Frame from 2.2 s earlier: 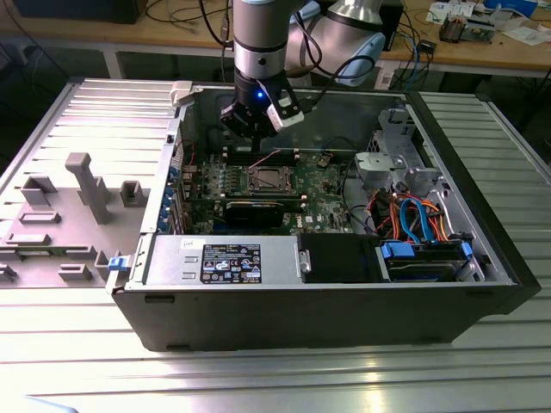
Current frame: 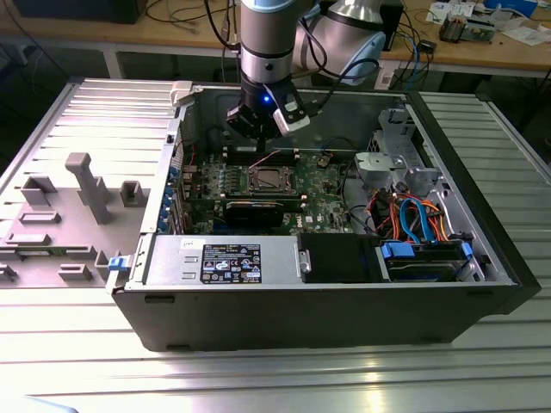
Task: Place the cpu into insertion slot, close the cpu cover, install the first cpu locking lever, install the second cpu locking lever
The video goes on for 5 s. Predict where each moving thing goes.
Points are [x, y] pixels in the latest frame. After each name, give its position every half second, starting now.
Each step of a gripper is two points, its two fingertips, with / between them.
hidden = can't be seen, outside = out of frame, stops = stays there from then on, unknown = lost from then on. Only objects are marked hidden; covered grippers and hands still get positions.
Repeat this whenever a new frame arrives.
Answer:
gripper: [260, 154]/[260, 154] [260, 154]/[260, 154] [261, 155]/[260, 155] [261, 155]/[261, 155] [263, 156]/[263, 156] [265, 156]/[265, 156] [267, 157]/[266, 157] [269, 157]/[269, 157] stops

